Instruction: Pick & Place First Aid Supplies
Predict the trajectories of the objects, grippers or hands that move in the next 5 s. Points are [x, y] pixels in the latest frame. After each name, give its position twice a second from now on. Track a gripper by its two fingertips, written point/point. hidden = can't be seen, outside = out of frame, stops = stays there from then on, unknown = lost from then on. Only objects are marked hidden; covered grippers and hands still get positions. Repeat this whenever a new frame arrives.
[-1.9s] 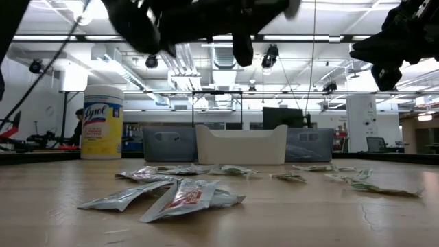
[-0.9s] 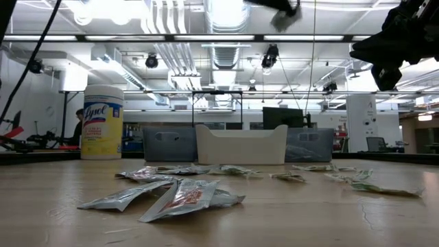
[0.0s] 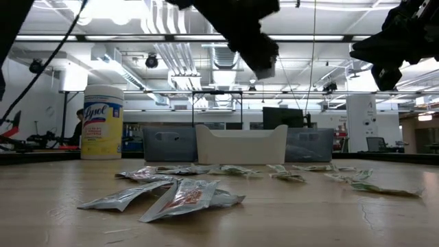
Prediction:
small white sachet: [265, 70] [234, 109] [230, 128] hidden hidden hidden hidden hidden hidden hidden hidden
robot's left gripper: [267, 61]/[267, 61] [238, 102]/[238, 102] [229, 127]/[229, 127] [227, 132]/[230, 132] [249, 82]/[249, 79] [265, 87]/[267, 83] [286, 103]/[293, 99] [286, 133]/[291, 134] [274, 161]/[278, 164] [272, 167]/[274, 168] [287, 134]/[287, 134]

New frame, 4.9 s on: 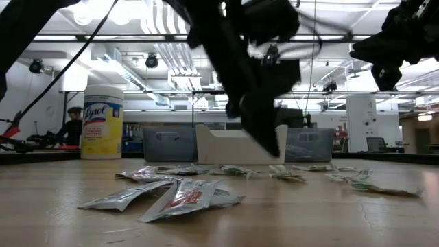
white and green bandage packet: [279, 169] [279, 169] [279, 169] [279, 170] [280, 171] [248, 119] [216, 87] [180, 130] hidden hidden hidden
robot's left gripper: [278, 156]/[278, 156] [293, 110]/[293, 110] [286, 161]/[289, 163] [275, 168]/[278, 170] [279, 176]/[279, 176] [259, 88]/[259, 88] [216, 80]/[216, 80] [181, 130]/[181, 130] [179, 142]/[179, 143] [188, 118]/[191, 118] [261, 48]/[262, 45]

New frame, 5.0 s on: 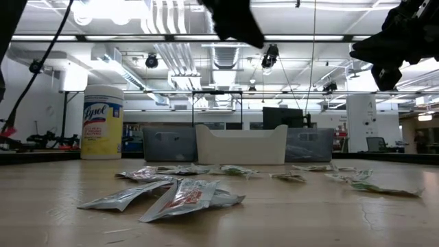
white and green bandage packet: [238, 171] [238, 171] [238, 171] [238, 171] [237, 174] [237, 174] [241, 165] [260, 113] [226, 76] [193, 96] [182, 118]
robot's left gripper: [261, 48]/[262, 45] [282, 95]/[285, 93] [253, 136]/[251, 134] [247, 163]/[242, 166] [236, 177]/[230, 182] [238, 186]/[235, 189] [244, 178]/[244, 178] [266, 113]/[266, 113] [227, 67]/[227, 67] [195, 92]/[195, 92] [172, 124]/[172, 124]

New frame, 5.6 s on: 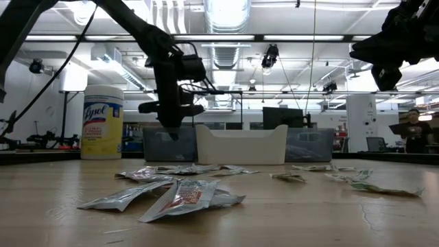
white and green bandage packet: [226, 172] [226, 172] [226, 172] [226, 172] [226, 172] [226, 172] [226, 172] [226, 172] [228, 171] [231, 141] [235, 67]
robot's left gripper: [176, 139]/[176, 139] [176, 143]/[177, 143] [186, 132]/[191, 131] [229, 88]/[232, 86] [249, 107]/[253, 104] [241, 146]/[249, 145] [234, 152]/[243, 152] [234, 159]/[243, 158] [223, 186]/[232, 187] [237, 170]/[237, 170] [262, 45]/[262, 45]

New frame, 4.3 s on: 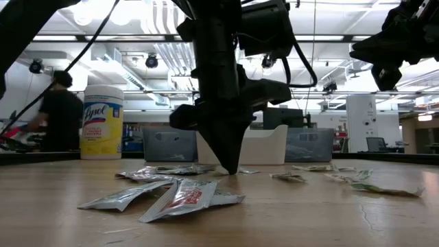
white and green bandage packet: [230, 170] [234, 97] [228, 52] [199, 91] [185, 130] [183, 143] hidden hidden hidden hidden hidden
robot's left gripper: [226, 187]/[227, 187] [271, 76]/[271, 76] [225, 40]/[225, 40] [200, 88]/[200, 88] [185, 132]/[185, 132] [183, 145]/[183, 145] [182, 144]/[186, 145] [222, 107]/[226, 105] [256, 82]/[260, 79] [298, 100]/[295, 101] [299, 132]/[295, 135]

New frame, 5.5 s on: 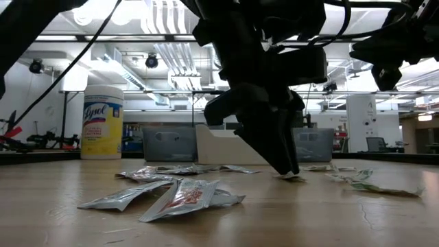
white and green bandage packet: [289, 177] [272, 134] [255, 91] [228, 55] [194, 78] [177, 121] [171, 144] hidden hidden hidden hidden
robot's left gripper: [294, 178]/[289, 183] [289, 179]/[289, 179] [290, 96]/[290, 96] [226, 51]/[226, 51] [186, 75]/[186, 75] [177, 122]/[177, 122] [171, 148]/[171, 148] [174, 148]/[175, 148] [186, 132]/[191, 132] [238, 92]/[240, 90] [225, 97]/[229, 96]

